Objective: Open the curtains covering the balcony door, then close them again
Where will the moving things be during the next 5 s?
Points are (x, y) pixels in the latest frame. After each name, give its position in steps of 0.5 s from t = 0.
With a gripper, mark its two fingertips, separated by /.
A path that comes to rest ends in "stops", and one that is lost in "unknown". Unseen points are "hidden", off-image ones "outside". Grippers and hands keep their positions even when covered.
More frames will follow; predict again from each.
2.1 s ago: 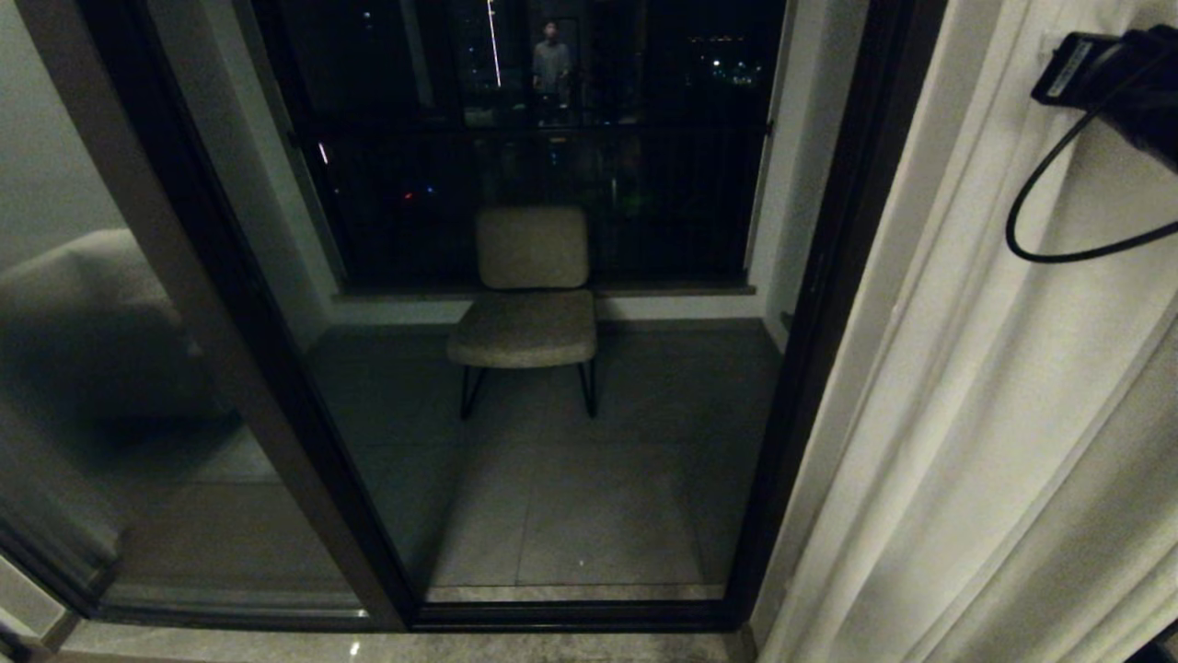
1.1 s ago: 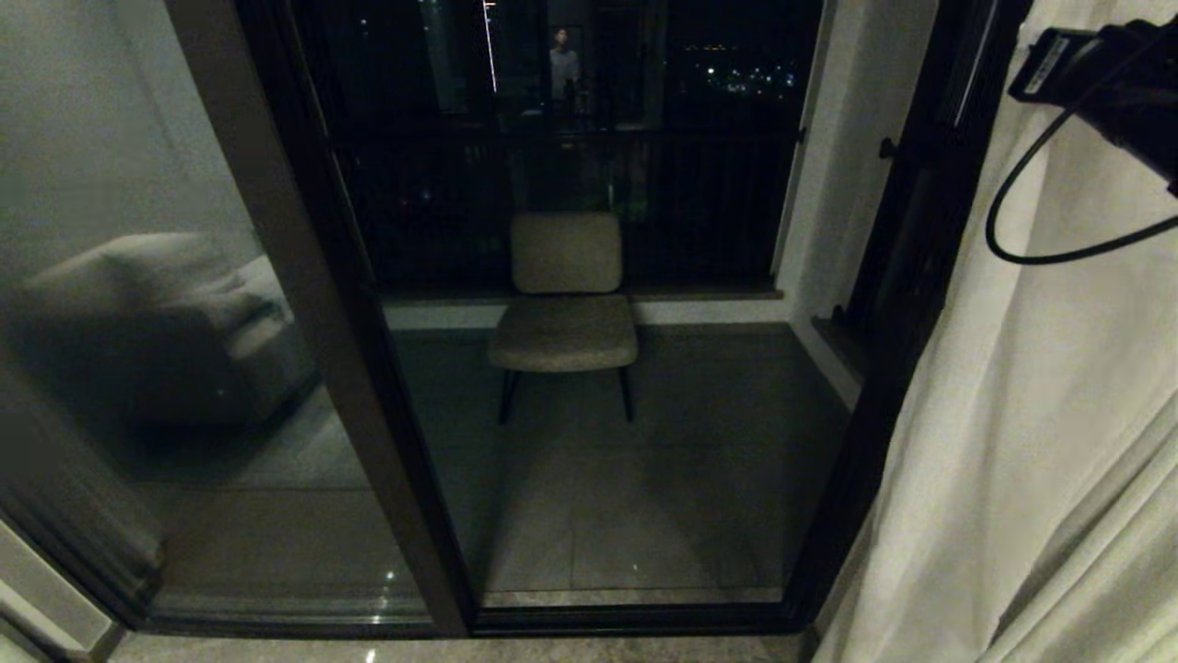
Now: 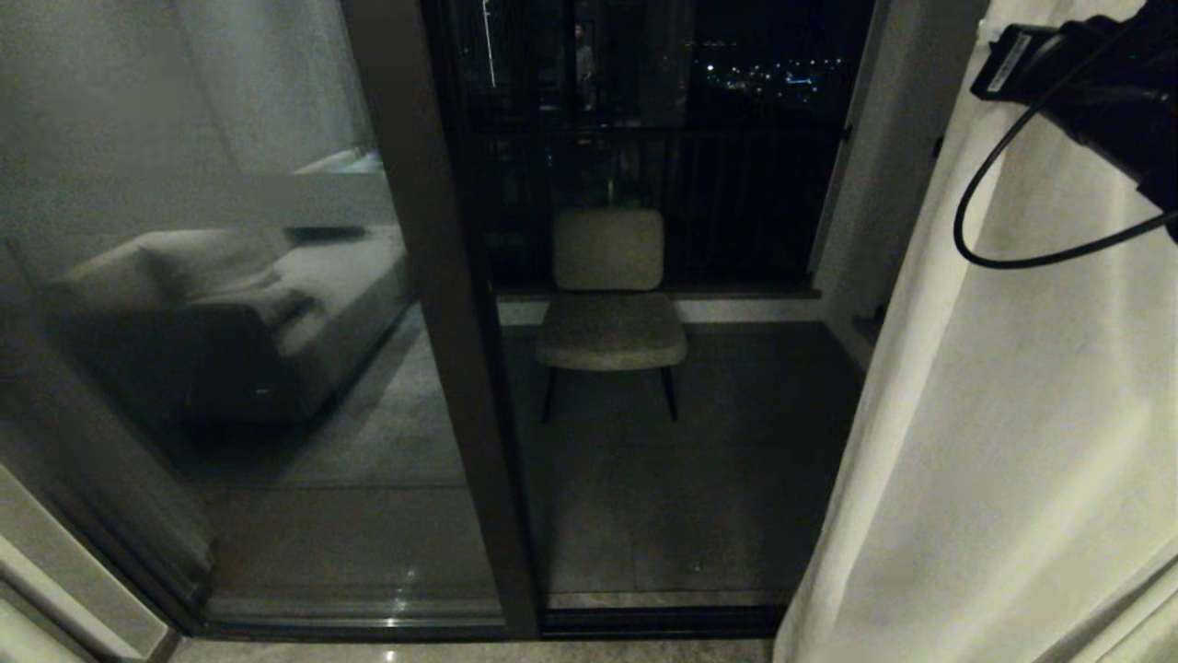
white sheer curtain: (1016, 383) (1014, 378) (1013, 371) (1009, 371) (1006, 374) (1007, 374) (1007, 372) (1008, 370) (1006, 370) (992, 370) (974, 369)
white sheer curtain: (31, 628) (42, 615) (51, 602) (63, 582) (75, 553) (86, 516) (95, 485) (106, 457) (116, 440) stops
right gripper: (977, 28)/(983, 20) (982, 27)/(988, 20) (984, 26)/(990, 19) (985, 26)/(990, 18) (985, 28)/(991, 20) (987, 31)/(992, 24) (987, 31)/(992, 24) (988, 32)/(993, 25) (989, 35)/(995, 28) (972, 37)/(978, 29) (913, 35)/(918, 27)

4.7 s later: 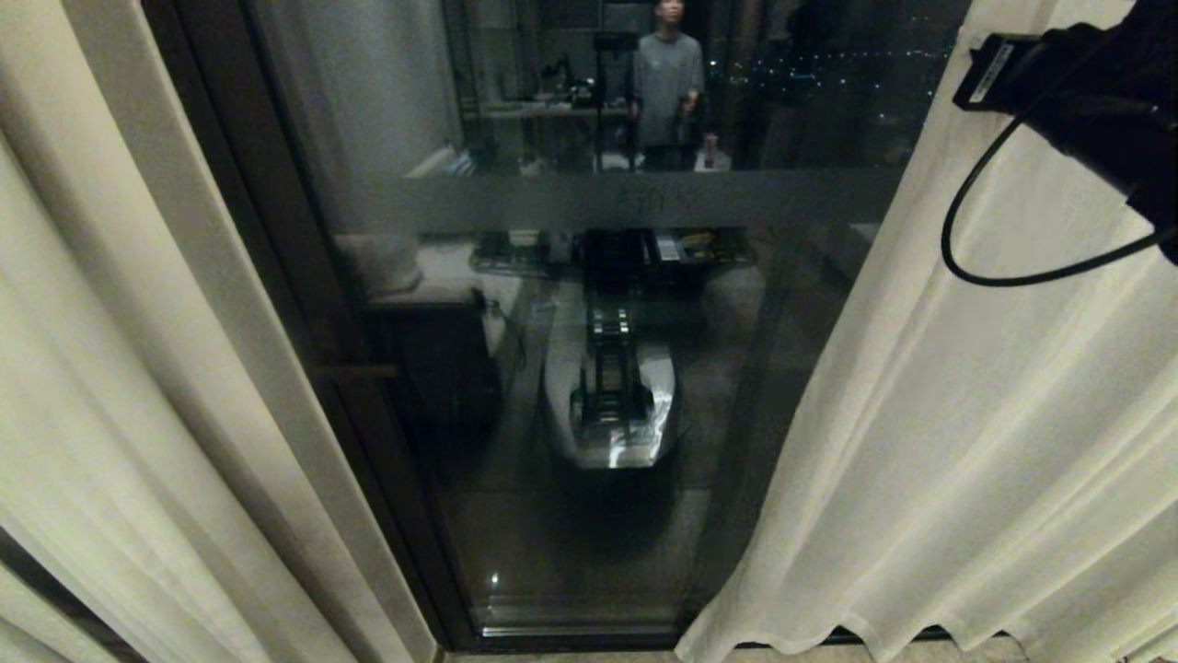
white sheer curtain: (985, 370) (969, 368) (974, 377) (985, 382) (1011, 383) (1037, 410) (1045, 413) stops
right gripper: (959, 37)/(964, 29) (890, 33)/(895, 26) (905, 40)/(910, 32) (920, 40)/(925, 31) (941, 23)/(952, 10) (1067, 124)/(1100, 94) outside outside outside outside outside

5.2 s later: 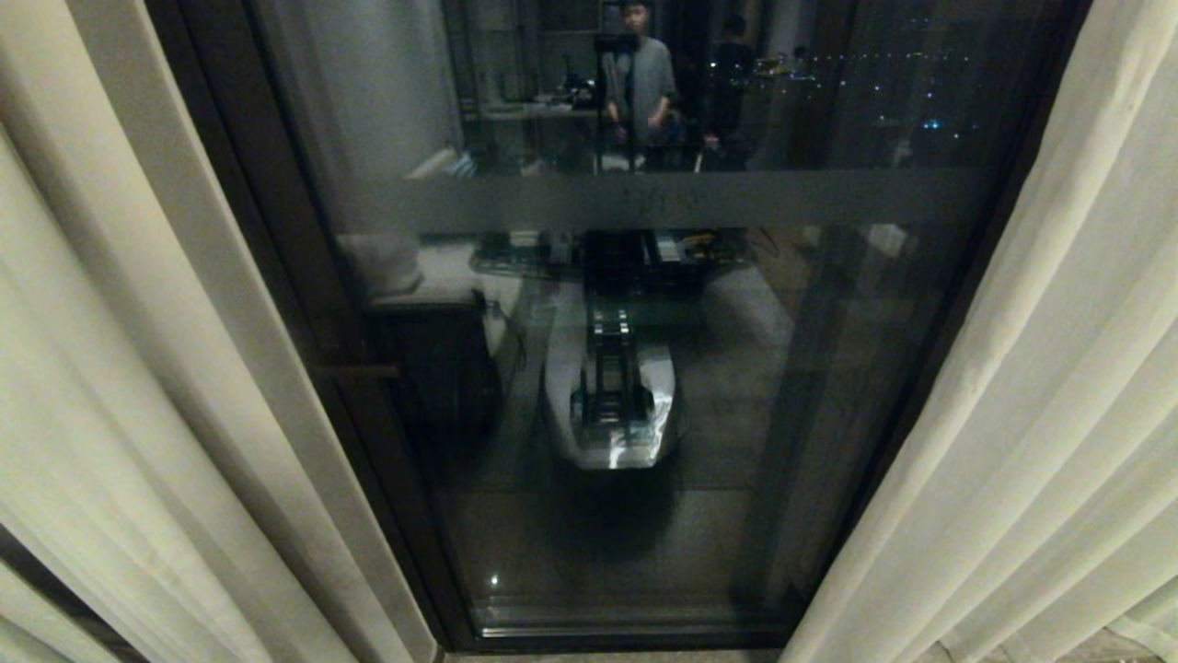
white sheer curtain: (1047, 414) (1049, 418) (1054, 425) (1070, 457) (1075, 483) stops
white sheer curtain: (120, 435) (120, 435) (123, 429) (136, 412) (144, 402) stops

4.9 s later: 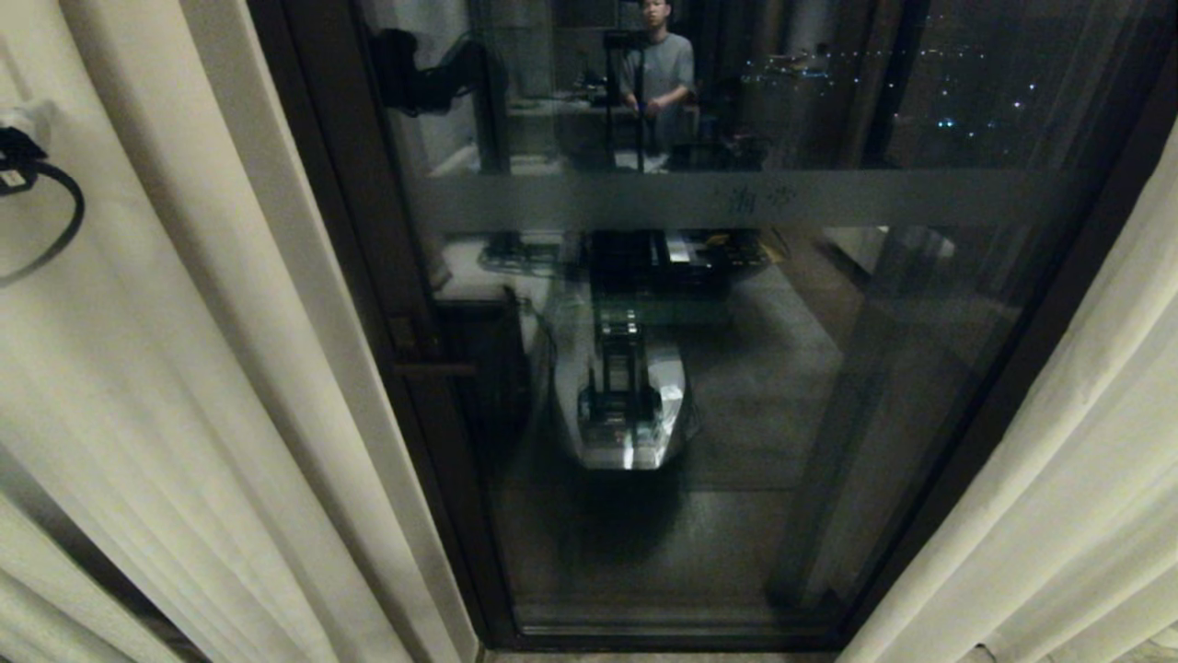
white sheer curtain: (1075, 483) (1075, 483) (1075, 483) (1075, 483) (1075, 483) (1068, 465) (1045, 417) (1015, 384) (978, 359) (937, 345) (894, 334)
white sheer curtain: (144, 402) (145, 399) (147, 396) (150, 394) (154, 391) (154, 391) (147, 395) (141, 393) (140, 390) (146, 383) (155, 377)
left gripper: (51, 105)/(6, 109) (64, 120)/(18, 120) (50, 101)/(37, 103) (106, 80)/(96, 83) (151, 63)/(144, 68) (159, 60)/(154, 66) (159, 61)/(155, 66) (169, 67)/(165, 74) (178, 71)/(174, 78) (203, 75)/(199, 82) (237, 77)/(233, 84)

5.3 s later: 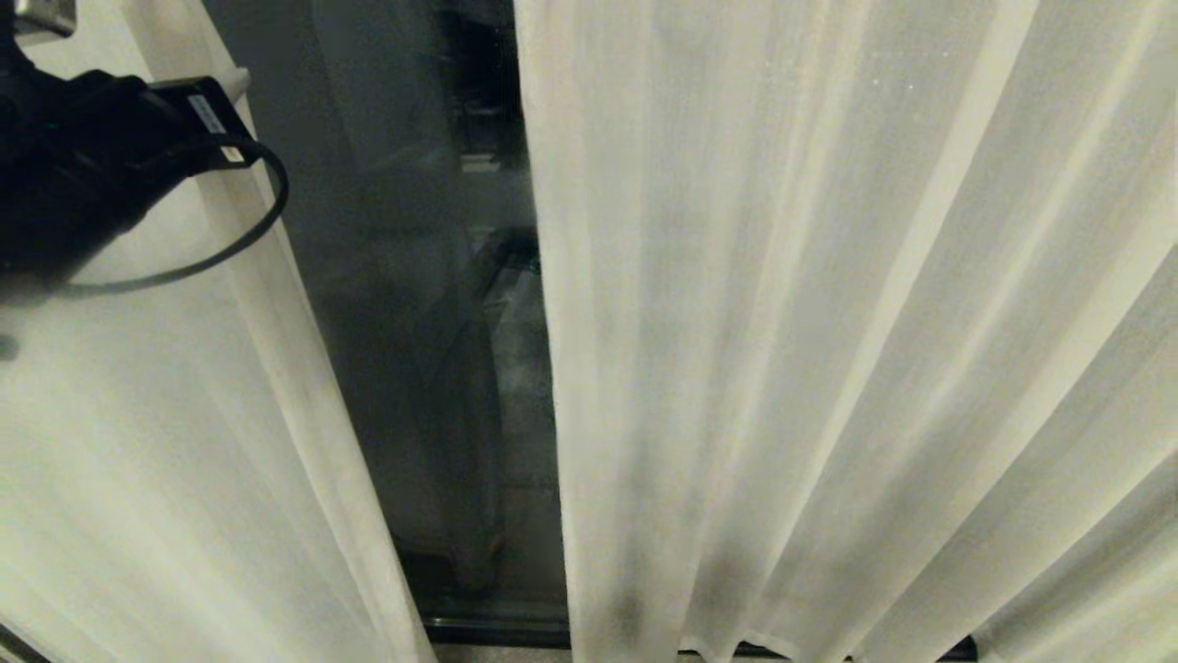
white sheer curtain: (863, 328) (815, 321) (767, 312) (754, 309) (752, 308) (755, 308) (764, 308) (764, 309) (777, 317) (768, 313) (751, 310)
white sheer curtain: (162, 376) (162, 376) (162, 379) (164, 379) (166, 378) (172, 380) (183, 385) (190, 368) (217, 352) (203, 364) (183, 371)
left gripper: (248, 70)/(245, 77) (248, 70)/(245, 77) (246, 63)/(242, 70) (242, 60)/(238, 68) (238, 59)/(235, 67) (232, 61)/(228, 69) (231, 65)/(227, 73) (290, 43)/(286, 52) (375, 28)/(372, 37) (324, 62)/(320, 70) (309, 93)/(300, 99)

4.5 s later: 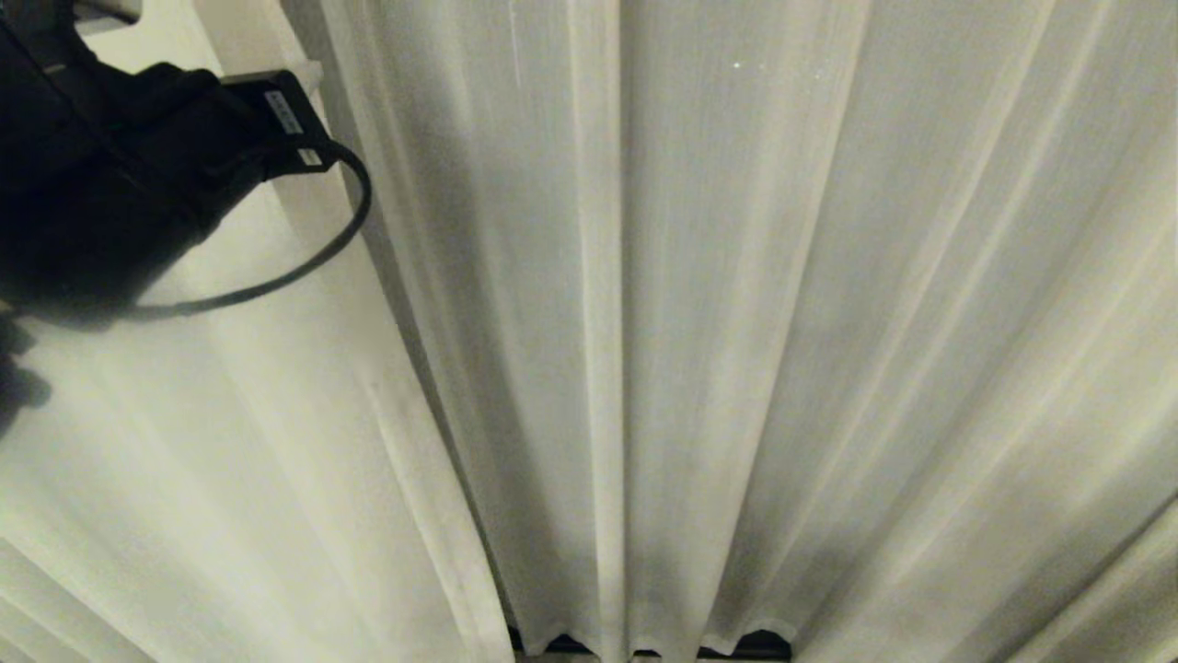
white sheer curtain: (768, 313) (750, 310) (722, 305) (684, 306) (662, 309) (657, 309) stops
white sheer curtain: (202, 365) (182, 372) (148, 398) (121, 465) (112, 483) stops
left gripper: (320, 64)/(317, 72) (308, 96)/(299, 101) (236, 86)/(118, 92) outside outside outside outside outside outside outside outside

